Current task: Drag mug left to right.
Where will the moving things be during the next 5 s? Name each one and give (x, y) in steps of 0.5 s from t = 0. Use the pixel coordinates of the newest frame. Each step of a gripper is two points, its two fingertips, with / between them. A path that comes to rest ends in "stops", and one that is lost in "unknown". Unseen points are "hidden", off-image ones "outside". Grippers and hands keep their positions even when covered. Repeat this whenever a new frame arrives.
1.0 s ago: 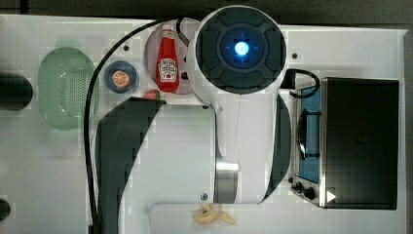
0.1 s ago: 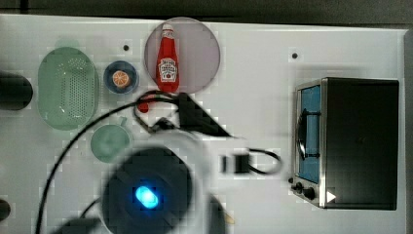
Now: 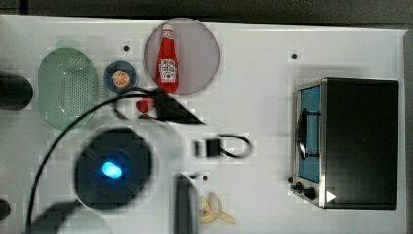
green mug: hidden (111, 142) (111, 142) (111, 142) (111, 142) hidden hidden (150, 143) (158, 142) (174, 141) (191, 140)
gripper: (191, 157)/(159, 129) (147, 176)/(118, 163) (137, 158)/(108, 150) (145, 152)/(118, 148) (141, 153)/(121, 152) (137, 148)/(128, 147) (146, 144)/(138, 144) (169, 141)/(160, 141) (185, 142)/(177, 142) (201, 141)/(193, 141) (220, 140)/(212, 140)

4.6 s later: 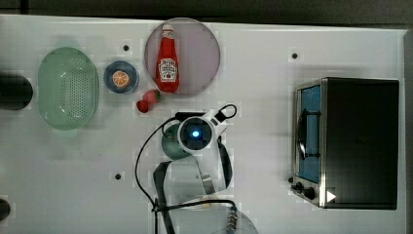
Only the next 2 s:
green mug: (179, 141) (196, 140) (212, 139) (223, 140) (224, 140)
gripper: (206, 141)/(197, 141) (227, 141)/(218, 141) (236, 142)/(227, 142) (254, 146)/(239, 143) (266, 145)/(239, 131)

